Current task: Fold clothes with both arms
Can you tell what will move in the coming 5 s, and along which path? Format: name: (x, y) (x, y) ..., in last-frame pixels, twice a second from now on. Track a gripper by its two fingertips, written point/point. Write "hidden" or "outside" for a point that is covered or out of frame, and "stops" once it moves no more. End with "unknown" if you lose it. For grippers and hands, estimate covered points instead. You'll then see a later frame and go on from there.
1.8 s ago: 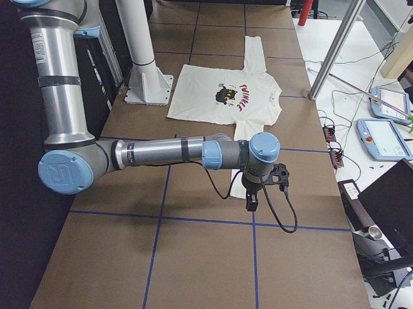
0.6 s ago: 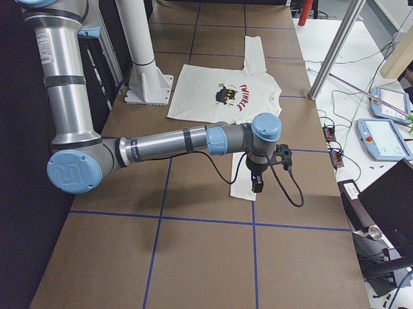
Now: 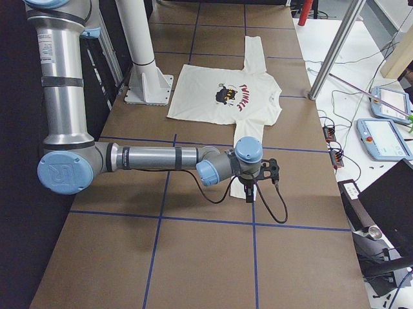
cream long-sleeve shirt: (231, 103) (231, 103) (231, 103) (231, 103) (231, 103) (231, 103) (231, 102) (231, 101) (230, 98) (229, 95) (228, 93)
robot's right gripper: (246, 180)/(248, 200) (246, 185)/(249, 203) (243, 186)/(246, 203) (242, 185)/(244, 203) (241, 187)/(244, 203) (241, 192)/(242, 199) (242, 191)/(242, 192) (250, 172)/(250, 172) (267, 123)/(268, 123) (267, 76)/(267, 76) (246, 54)/(246, 55)

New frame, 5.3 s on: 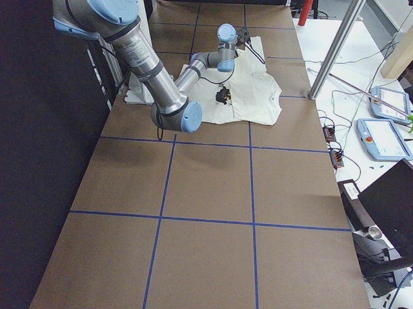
robot's left gripper: outside outside outside outside outside (252, 8)/(251, 15) (253, 22)/(253, 29) (257, 30)/(257, 36) (257, 33)/(257, 40) stops
robot's right gripper: (234, 50)/(234, 50) (230, 54)/(230, 54) (222, 52)/(222, 52) (216, 48)/(218, 53) (216, 46)/(220, 59) (237, 63)/(238, 76) (256, 95)/(255, 108) (259, 111)/(259, 124) stops

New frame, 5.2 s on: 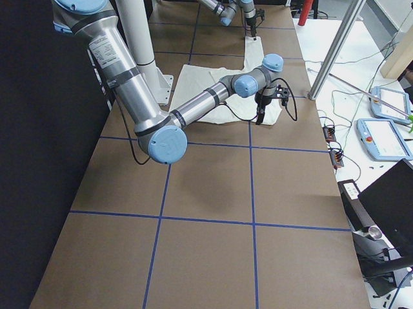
robot's left gripper: (255, 34)/(254, 41) (254, 35)/(253, 41) (252, 36)/(252, 42) (253, 37)/(253, 42) (255, 39)/(255, 41) (256, 40)/(256, 40) (262, 39)/(262, 39) (266, 45)/(266, 46) (250, 69)/(250, 69) (235, 87)/(235, 87) (225, 105)/(225, 105)
robot's right gripper: (258, 110)/(258, 124) (258, 110)/(258, 124) (258, 110)/(257, 124) (258, 110)/(257, 124) (258, 111)/(257, 124) (257, 112)/(256, 126) (257, 123)/(256, 137) (252, 147)/(253, 163) (251, 154)/(252, 170) stops

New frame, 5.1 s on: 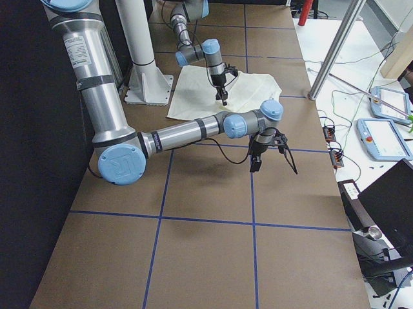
robot's left gripper: (224, 107)/(224, 108) (218, 111)/(220, 116) (228, 96)/(231, 101) (239, 74)/(239, 80) (237, 54)/(234, 60) (234, 50)/(231, 56) (234, 50)/(231, 57) (233, 51)/(230, 57) (233, 51)/(230, 57) (233, 51)/(230, 57) (218, 56)/(218, 62)
robot's right gripper: (251, 155)/(252, 171) (254, 149)/(255, 165) (250, 139)/(250, 155) (229, 126)/(226, 141) (205, 118)/(201, 131) (180, 111)/(175, 123) (175, 110)/(170, 122) (174, 111)/(170, 121) (172, 114)/(170, 119) (171, 115)/(171, 115) (175, 109)/(175, 109)

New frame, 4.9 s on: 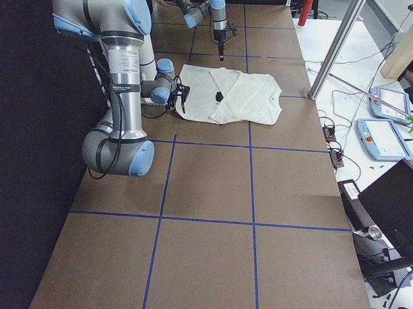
robot's left gripper: (222, 56)/(222, 61) (202, 59)/(203, 65) (192, 62)/(194, 67) (189, 61)/(191, 66) (186, 63)/(187, 68) (186, 64)/(187, 68) (186, 65)/(187, 68) (186, 66)/(186, 66) (185, 64)/(185, 64) (181, 61)/(181, 61) (169, 56)/(169, 56)
robot's right gripper: (174, 110)/(174, 110) (177, 108)/(177, 108) (178, 108)/(178, 108) (179, 108)/(179, 108) (179, 108)/(179, 108) (179, 108)/(179, 108) (179, 108)/(179, 108) (179, 108)/(179, 108) (179, 107)/(179, 108) (174, 102)/(174, 102) (160, 93)/(160, 94)

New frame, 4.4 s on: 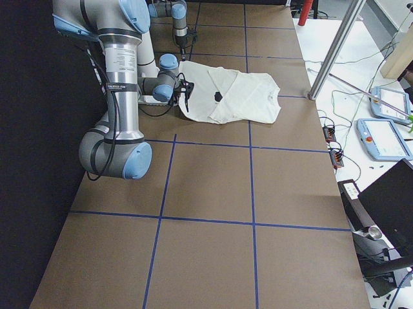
robot's left gripper: (183, 61)/(183, 61) (173, 58)/(173, 58) (166, 55)/(166, 55) (184, 54)/(184, 54) (204, 53)/(204, 53) (213, 53)/(213, 53) (232, 55)/(232, 55) (245, 63)/(245, 63) (247, 64)/(247, 64) stops
robot's right gripper: (177, 105)/(177, 105) (164, 95)/(164, 95) (157, 93)/(157, 93) (174, 93)/(174, 93) (202, 100)/(202, 100) (224, 103)/(224, 103) (240, 106)/(240, 106) (250, 113)/(250, 113) (252, 117)/(252, 117) (252, 115)/(252, 116) (253, 113)/(251, 118)

